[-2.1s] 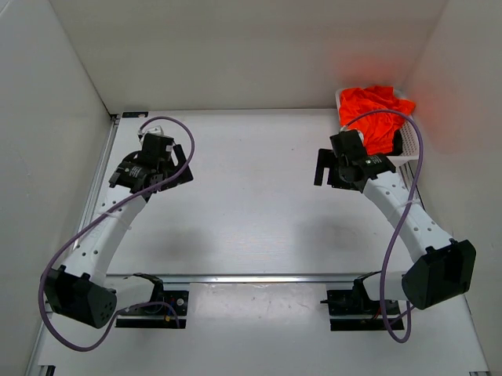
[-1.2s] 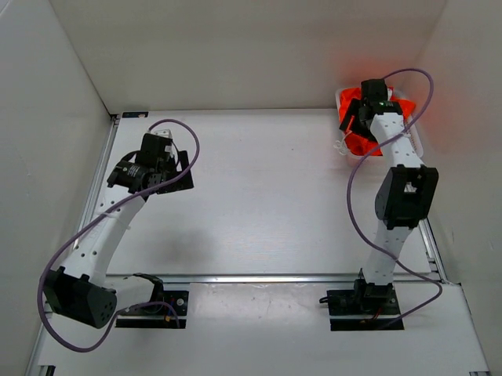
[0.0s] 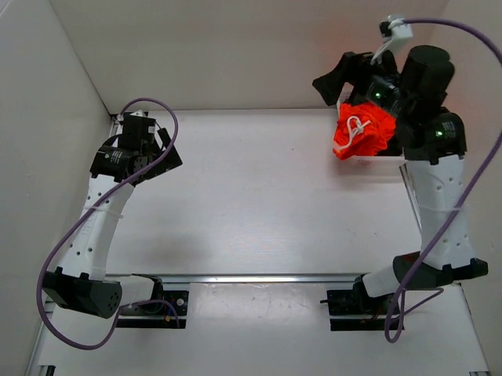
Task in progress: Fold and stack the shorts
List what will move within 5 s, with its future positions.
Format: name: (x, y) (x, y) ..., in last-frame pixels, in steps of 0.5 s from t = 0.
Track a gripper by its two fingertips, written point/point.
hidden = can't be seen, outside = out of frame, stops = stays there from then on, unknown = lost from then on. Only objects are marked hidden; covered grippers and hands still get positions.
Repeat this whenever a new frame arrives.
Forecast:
orange shorts with white drawstring: (366, 128) (363, 130) (363, 131) (362, 122) (335, 163) (297, 227) (273, 268) (269, 243) (261, 203) (248, 162) (254, 199)
robot's left gripper: (150, 174)/(176, 162) (153, 182)/(180, 170) (158, 187)/(184, 176) (160, 184)/(186, 174) (125, 158)/(151, 141) (141, 172)/(164, 156) (199, 232)/(224, 225) (227, 266)/(239, 265) (220, 178)/(220, 178) (190, 139)/(190, 139) (192, 197)/(208, 191)
robot's right gripper: (315, 80)/(344, 75) (341, 111)/(371, 118) (366, 145)/(389, 155) (363, 114)/(363, 114) (331, 41)/(331, 41) (295, 112)/(317, 114) (314, 183)/(336, 190) (300, 228)/(305, 229) (294, 163)/(294, 163) (309, 132)/(309, 132) (323, 199)/(338, 206)

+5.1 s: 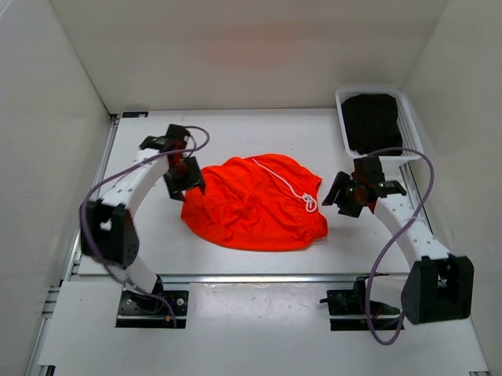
orange shorts with white drawstring: (255, 204) (255, 203) (256, 183) (258, 156) (263, 193) (265, 197) (265, 195) (243, 152) (228, 135) (234, 167) (234, 172)
robot's left gripper: (185, 200)/(202, 193) (177, 233)/(196, 218) (191, 190)/(191, 190) (149, 111)/(149, 111) (177, 192)/(184, 186) (170, 222)/(188, 208) (193, 218)/(193, 218) (170, 134)/(170, 134) (143, 147)/(143, 147) (150, 168)/(150, 168) (150, 169)/(150, 169)
robot's right gripper: (323, 204)/(338, 212) (309, 223)/(326, 237) (317, 193)/(317, 193) (332, 107)/(332, 107) (319, 187)/(333, 196) (315, 220)/(333, 236) (311, 233)/(313, 236) (302, 118)/(302, 118) (295, 111)/(295, 111) (290, 167)/(290, 167) (286, 162)/(296, 166)

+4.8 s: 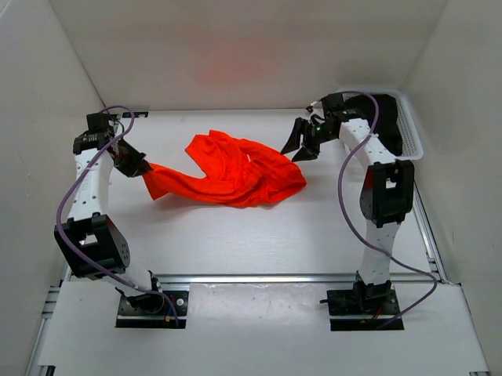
orange shorts with white drawstring: (234, 172) (234, 172) (234, 172) (234, 172) (231, 136) (227, 120) (238, 191) stops
robot's left gripper: (150, 169)/(150, 169) (150, 169)/(150, 169) (150, 170)/(150, 170) (150, 171)/(150, 171) (149, 124)/(149, 124) (146, 121)/(146, 121) (153, 207)/(161, 195) (174, 157)/(186, 149) (190, 154)/(205, 146) (201, 149)/(201, 149) (193, 129)/(194, 128)
robot's right gripper: (281, 153)/(291, 160) (253, 184)/(270, 189) (244, 170)/(255, 178) (246, 177)/(246, 177) (288, 100)/(288, 101) (301, 112)/(302, 113) (302, 205)/(319, 215) (310, 168)/(320, 173) (296, 154)/(314, 157) (302, 161)/(302, 161) (310, 151)/(310, 151)

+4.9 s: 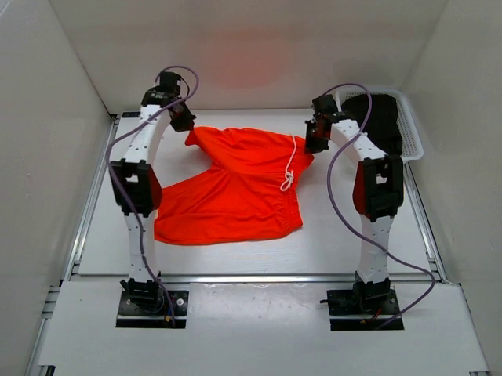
orange shorts with white drawstring: (238, 190) (238, 190) (238, 190) (238, 190) (238, 190) (238, 190) (238, 190) (234, 188) (231, 176) (230, 175) (229, 194)
robot's left gripper: (192, 128)/(192, 128) (193, 154)/(206, 147) (201, 137)/(214, 130) (215, 139)/(223, 133) (202, 139)/(217, 132) (197, 139)/(212, 133) (204, 138)/(212, 135) (202, 130)/(202, 130) (181, 98)/(181, 98) (170, 104)/(170, 104) (158, 171)/(161, 169)
robot's right gripper: (308, 153)/(308, 153) (311, 153)/(311, 153) (309, 156)/(310, 156) (309, 157)/(310, 157) (308, 158)/(308, 158) (306, 162)/(306, 162) (306, 161)/(306, 162) (306, 160)/(307, 160) (303, 139)/(304, 139) (301, 136)/(301, 136) (299, 192)/(306, 191)

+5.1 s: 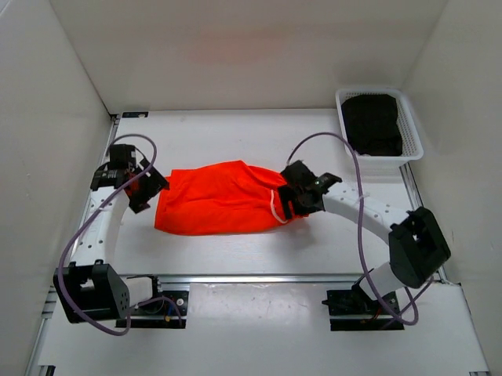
orange shorts with white drawstring: (228, 201) (228, 201) (229, 199) (228, 198) (228, 198) (228, 198) (227, 197) (227, 197) (227, 196) (224, 187) (227, 198)
robot's left gripper: (150, 204)/(167, 187) (155, 222)/(172, 206) (173, 223)/(177, 220) (172, 214)/(176, 211) (165, 212)/(180, 202) (174, 214)/(179, 211) (170, 207)/(172, 206) (166, 211)/(175, 206) (170, 199)/(170, 199) (147, 138)/(147, 138) (156, 203)/(158, 202)
robot's right gripper: (291, 214)/(314, 208) (311, 196)/(328, 204) (298, 199)/(309, 212) (302, 206)/(302, 206) (301, 193)/(314, 203) (292, 203)/(299, 212) (298, 202)/(298, 202) (300, 201)/(300, 201) (301, 201)/(301, 201) (296, 157)/(296, 157) (294, 214)/(298, 216)

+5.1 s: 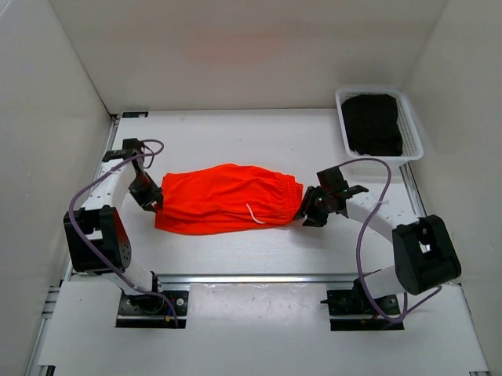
orange shorts with white drawstring: (227, 200) (227, 200) (227, 200) (227, 200) (229, 203) (228, 203) (250, 199) (254, 194) (238, 196) (223, 202) (212, 206)
robot's left gripper: (156, 211)/(161, 207) (149, 209)/(166, 197) (165, 214)/(165, 214) (160, 193)/(160, 193) (152, 226)/(172, 211) (148, 209)/(168, 194) (163, 207)/(170, 202) (190, 207)/(190, 207) (194, 205)/(194, 205) (185, 205)/(187, 204) (153, 191)/(168, 179)
robot's right gripper: (294, 217)/(303, 223) (293, 191)/(308, 199) (295, 210)/(300, 212) (301, 199)/(301, 199) (295, 209)/(317, 219) (294, 210)/(296, 211) (321, 195)/(323, 195) (306, 171)/(309, 172) (236, 169)/(238, 168) (212, 183)/(214, 182) (192, 191)/(210, 184)

